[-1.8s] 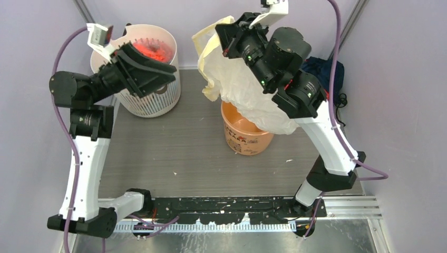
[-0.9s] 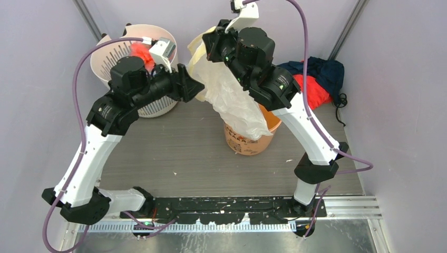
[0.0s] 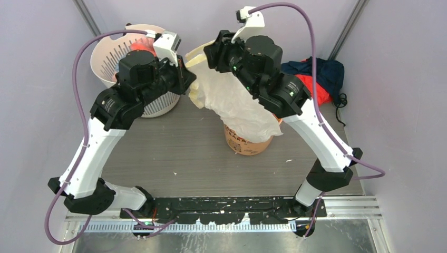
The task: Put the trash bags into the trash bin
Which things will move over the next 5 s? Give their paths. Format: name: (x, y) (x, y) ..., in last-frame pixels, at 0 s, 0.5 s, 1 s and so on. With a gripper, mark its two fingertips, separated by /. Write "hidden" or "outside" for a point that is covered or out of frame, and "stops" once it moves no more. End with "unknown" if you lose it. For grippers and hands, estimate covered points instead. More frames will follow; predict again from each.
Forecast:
white trash bag with yellow rim: (234, 94) (233, 94) (231, 94) (231, 93) (231, 91) (231, 91) (230, 91) (234, 89) (243, 86) (247, 82) (234, 74)
robot's left gripper: (195, 75)/(196, 75) (207, 62)/(207, 62) (210, 63)/(210, 63) (207, 62)/(208, 62) (208, 61)/(208, 61) (208, 62)/(208, 62) (208, 62)/(208, 62) (203, 63)/(204, 63) (186, 55)/(186, 56) (182, 54)/(182, 54) (159, 39)/(159, 39)
robot's right gripper: (206, 47)/(217, 47) (270, 69)/(289, 66) (255, 110)/(272, 101) (247, 123)/(263, 114) (235, 130)/(250, 119) (234, 128)/(248, 119) (217, 133)/(233, 124) (232, 124)/(232, 124) (305, 99)/(305, 99) (316, 84)/(316, 84) (323, 78)/(330, 78)

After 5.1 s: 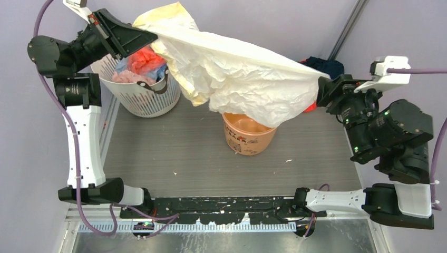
white trash bag with yellow rim: (230, 71) (213, 71) (196, 70) (195, 68) (190, 68) (182, 70) (183, 72) (208, 66) (237, 84) (279, 99) (304, 101)
robot's left gripper: (156, 33)/(156, 33) (160, 13)/(159, 13) (161, 9)/(161, 9) (163, 16)/(163, 16) (160, 23)/(160, 23) (159, 27)/(159, 27) (152, 24)/(152, 24) (141, 19)/(140, 19) (144, 30)/(140, 29) (156, 53)/(153, 52) (236, 110)/(237, 112)
robot's right gripper: (318, 76)/(337, 76) (273, 71)/(296, 65) (197, 91)/(216, 81) (153, 85)/(170, 79) (149, 80)/(169, 78) (158, 69)/(173, 69) (167, 76)/(167, 76) (191, 66)/(191, 66) (228, 70)/(228, 70) (295, 67)/(295, 67) (310, 58)/(310, 58)

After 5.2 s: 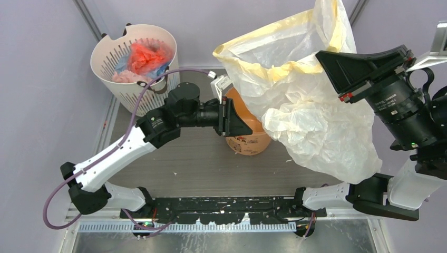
white trash bag with yellow rim: (307, 98) (308, 87) (296, 86) (276, 85) (263, 84) (276, 87) (289, 95) (294, 108) (276, 105) (282, 93) (277, 89)
robot's left gripper: (249, 128)/(252, 130) (255, 123)/(259, 126) (263, 122)/(267, 125) (241, 120)/(247, 124) (228, 110)/(235, 114) (244, 131)/(250, 135) (263, 120)/(270, 125) (237, 117)/(245, 121) (234, 115)/(241, 120) (251, 127)/(257, 134) (243, 129)/(250, 135)
robot's right gripper: (312, 50)/(312, 50) (304, 44)/(304, 44) (283, 35)/(283, 35) (262, 41)/(262, 41) (257, 35)/(257, 35) (264, 41)/(264, 41) (286, 53)/(286, 53) (277, 64)/(277, 64) (269, 58)/(269, 58) (279, 53)/(279, 53) (259, 37)/(259, 37)

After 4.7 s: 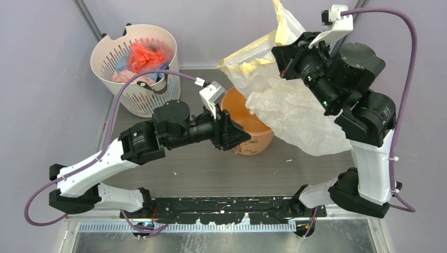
white trash bag with yellow rim: (290, 91) (266, 88) (272, 89) (278, 89) (282, 88) (283, 86) (289, 84) (287, 84) (286, 93) (285, 105) (290, 109)
robot's left gripper: (244, 129)/(251, 136) (247, 131)/(254, 137) (248, 133)/(263, 144) (239, 128)/(263, 142) (248, 128)/(271, 140) (257, 128)/(278, 140) (260, 122)/(280, 137) (267, 128)/(273, 133) (258, 133)/(259, 134) (239, 143)/(240, 143) (233, 146)/(237, 150)
robot's right gripper: (274, 48)/(274, 48) (260, 35)/(260, 35) (267, 31)/(267, 31) (271, 31)/(271, 31) (279, 30)/(279, 30) (284, 34)/(284, 34) (299, 42)/(299, 42) (300, 43)/(300, 43) (315, 45)/(315, 45) (329, 44)/(329, 44) (340, 42)/(340, 42)

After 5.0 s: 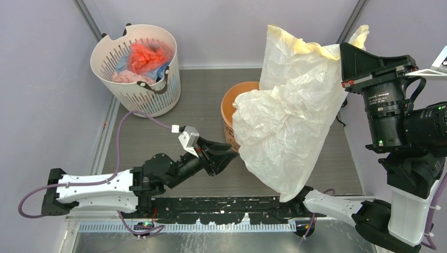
white trash bag with yellow rim: (291, 110) (321, 110) (316, 106) (310, 112) (311, 115) (311, 115) (317, 127) (328, 129) (317, 127) (310, 128) (311, 132)
robot's left gripper: (232, 145)/(237, 152) (226, 131)/(242, 148) (236, 115)/(252, 127) (245, 116)/(256, 132) (262, 121)/(265, 127) (252, 132)/(253, 134) (237, 146)/(237, 147) (235, 138)/(244, 154) (242, 113)/(255, 130) (250, 114)/(261, 131) (267, 122)/(271, 137)
robot's right gripper: (340, 41)/(340, 41) (335, 41)/(335, 41) (336, 45)/(336, 45) (330, 48)/(330, 48) (327, 52)/(327, 52) (345, 57)/(345, 57) (360, 57)/(360, 57) (354, 54)/(354, 54) (345, 57)/(345, 57) (332, 61)/(332, 61) (334, 65)/(334, 65)

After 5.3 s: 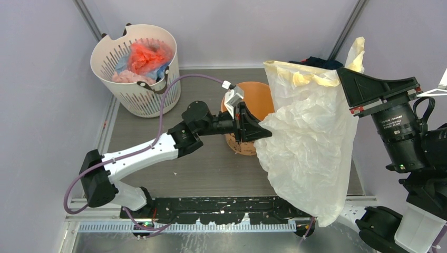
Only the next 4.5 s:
white trash bag with yellow rim: (311, 134) (298, 136) (287, 134) (292, 128) (305, 124) (318, 121) (321, 122) (313, 127) (315, 134) (312, 136)
robot's left gripper: (272, 130)/(272, 132) (246, 137)/(246, 140) (237, 151)/(238, 153) (235, 164)/(235, 166) (238, 177)/(239, 180) (234, 178)/(235, 183) (222, 135)/(226, 155) (265, 94)/(279, 114) (270, 102)/(281, 122) (265, 105)/(271, 130)
robot's right gripper: (336, 65)/(336, 65) (339, 62)/(339, 62) (325, 52)/(325, 52) (330, 47)/(330, 47) (328, 45)/(328, 45) (357, 44)/(357, 44) (355, 60)/(355, 60) (329, 86)/(329, 86) (330, 97)/(330, 97) (323, 99)/(323, 99)

